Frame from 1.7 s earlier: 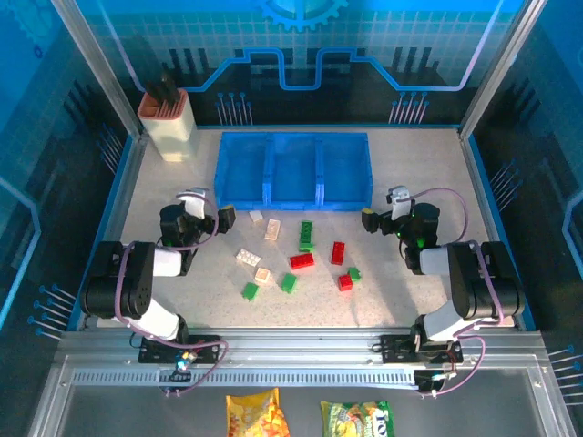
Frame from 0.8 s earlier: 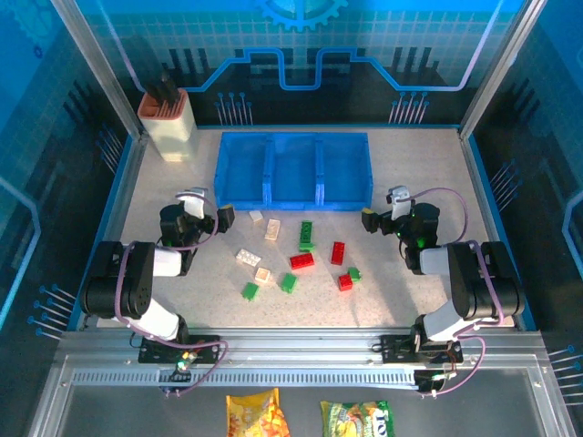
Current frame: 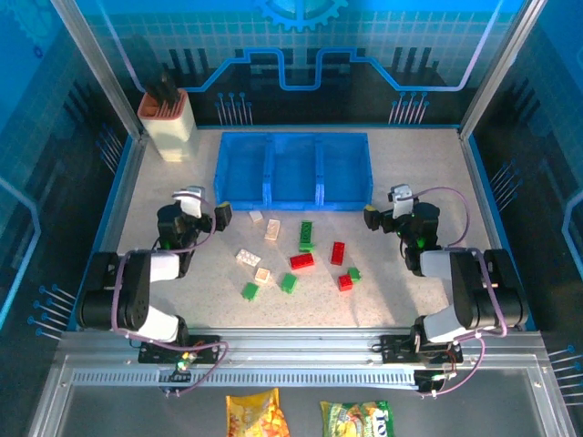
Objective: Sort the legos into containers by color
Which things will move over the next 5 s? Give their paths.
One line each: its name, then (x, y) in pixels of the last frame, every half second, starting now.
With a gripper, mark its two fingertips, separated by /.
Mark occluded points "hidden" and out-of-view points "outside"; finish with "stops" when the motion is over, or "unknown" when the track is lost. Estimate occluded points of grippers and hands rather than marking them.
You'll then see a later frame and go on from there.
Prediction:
small red square lego brick: (345, 282) (345, 282) (345, 282) (345, 282) (345, 282) (345, 282) (345, 282) (345, 282) (339, 276) (338, 254) (345, 214)
robot's left gripper: (198, 198)/(226, 203) (179, 197)/(210, 191) (177, 204)/(207, 192) (183, 200)/(214, 193) (186, 205)/(217, 201) stops
robot's right gripper: (369, 206)/(397, 197) (372, 196)/(403, 189) (361, 214)/(389, 211) (349, 248)/(375, 244) (338, 273)/(361, 268) (336, 284)/(356, 281) (335, 289)/(351, 286) (334, 287)/(348, 285) (333, 286)/(344, 284) (327, 262)/(338, 260) (335, 217)/(346, 215)

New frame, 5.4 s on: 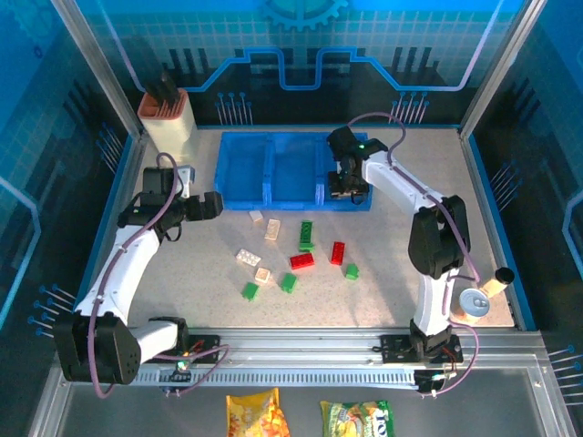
robot's left gripper: (185, 205)/(217, 202) (185, 205)/(216, 203) (185, 205)/(216, 203) (185, 205)/(216, 203) (185, 205)/(216, 203) (187, 210)/(218, 207) (215, 217)/(246, 219) (230, 243)/(257, 252) (237, 250)/(263, 262) (238, 252)/(262, 264) (238, 256)/(260, 267)
robot's right gripper: (336, 195)/(347, 195) (337, 188)/(347, 187) (335, 184)/(345, 184) (334, 186)/(346, 185) (335, 184)/(348, 183) (343, 172)/(357, 172) (356, 194)/(371, 195) (360, 215)/(375, 215) stops

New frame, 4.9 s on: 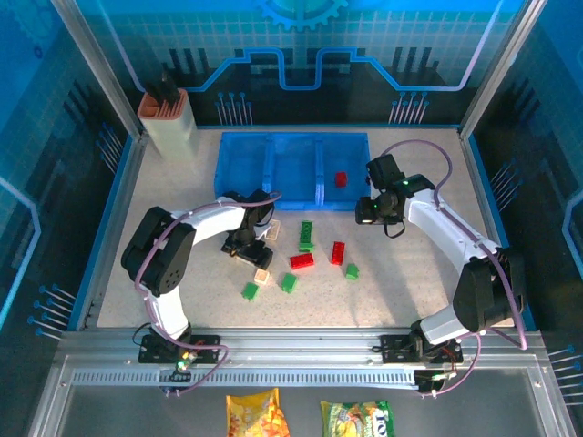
long white lego brick: (248, 258) (247, 258) (246, 257) (237, 238) (237, 198) (243, 178) stops
robot's left gripper: (237, 256)/(260, 267) (238, 256)/(257, 266) (239, 256)/(256, 265) (232, 238)/(251, 241) (231, 201)/(251, 201) (236, 181)/(255, 180) (238, 176)/(255, 176) (239, 184)/(256, 184) (238, 184)/(255, 184) (237, 184)/(255, 184) (235, 179)/(256, 179)
robot's right gripper: (362, 218)/(377, 218) (363, 218)/(378, 218) (365, 218)/(380, 218) (367, 218)/(383, 218) (371, 219)/(387, 218) (377, 223)/(394, 223) (382, 229)/(399, 229) stops

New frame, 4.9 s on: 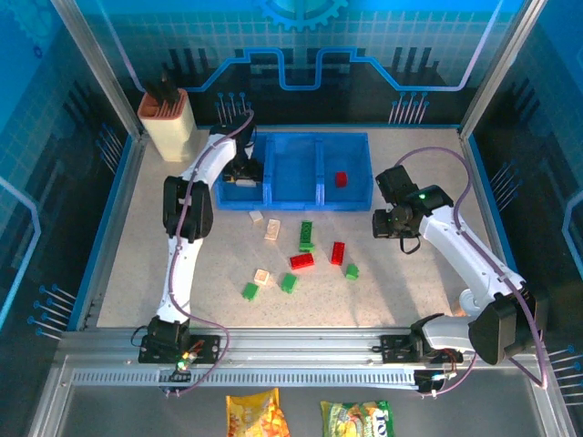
long red lego brick: (338, 253) (338, 253) (338, 253) (338, 253) (338, 253) (338, 253) (338, 253) (337, 253) (337, 253) (340, 246) (346, 229)
robot's left gripper: (236, 181)/(256, 182) (233, 170)/(255, 171) (224, 164)/(248, 164) (212, 186)/(237, 186) (197, 212)/(222, 210) stops
robot's right gripper: (381, 230)/(398, 229) (378, 230)/(396, 230) (369, 233)/(386, 231) (354, 234)/(371, 232) (343, 238)/(359, 235) (330, 243)/(346, 243) (330, 251)/(345, 253) (331, 254)/(345, 255) (333, 254)/(344, 255) (334, 252)/(345, 253) (335, 242)/(346, 242)

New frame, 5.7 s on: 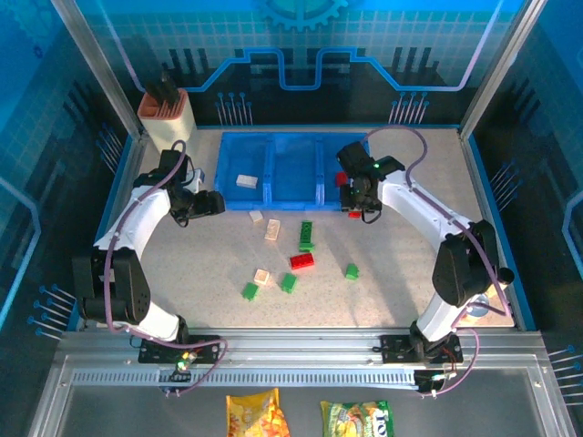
long red lego brick: (354, 206) (351, 191) (346, 187) (344, 189) stops
robot's left gripper: (198, 215)/(220, 210) (197, 215)/(220, 210) (197, 215)/(220, 210) (197, 215)/(220, 210) (197, 215)/(219, 210) (197, 215)/(219, 210) (197, 215)/(219, 210) (197, 215)/(219, 209) (198, 215)/(220, 210) (213, 214)/(236, 211) (235, 219)/(258, 218)
robot's right gripper: (349, 207)/(360, 207) (345, 193)/(356, 192) (340, 186)/(350, 185) (339, 193)/(349, 193) (338, 198)/(348, 197) (336, 198)/(348, 197) (335, 197)/(348, 197) (337, 187)/(351, 188) (337, 189)/(352, 189) (342, 201)/(358, 201) (351, 209)/(367, 209)

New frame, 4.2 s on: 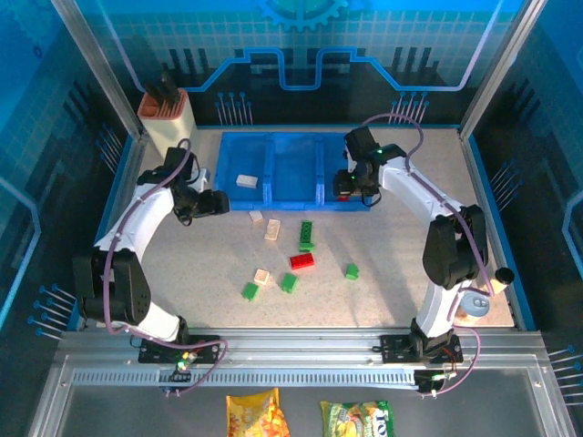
long cream lego brick: (272, 229) (272, 229) (272, 229) (272, 229) (272, 229) (273, 229) (274, 228) (273, 222) (261, 216) (242, 203) (243, 185)
robot's left gripper: (202, 214)/(225, 210) (221, 214)/(245, 212) (243, 223)/(266, 222) (258, 227)/(281, 228) (265, 232)/(284, 233) (268, 233)/(281, 235) (269, 233)/(280, 234) (269, 224)/(280, 225) (257, 219)/(268, 219) (236, 209)/(247, 208) (238, 187)/(249, 186)
robot's right gripper: (339, 192)/(354, 192) (344, 205)/(360, 205) (358, 211)/(374, 211) (370, 211)/(386, 212) (376, 212)/(392, 213) stops

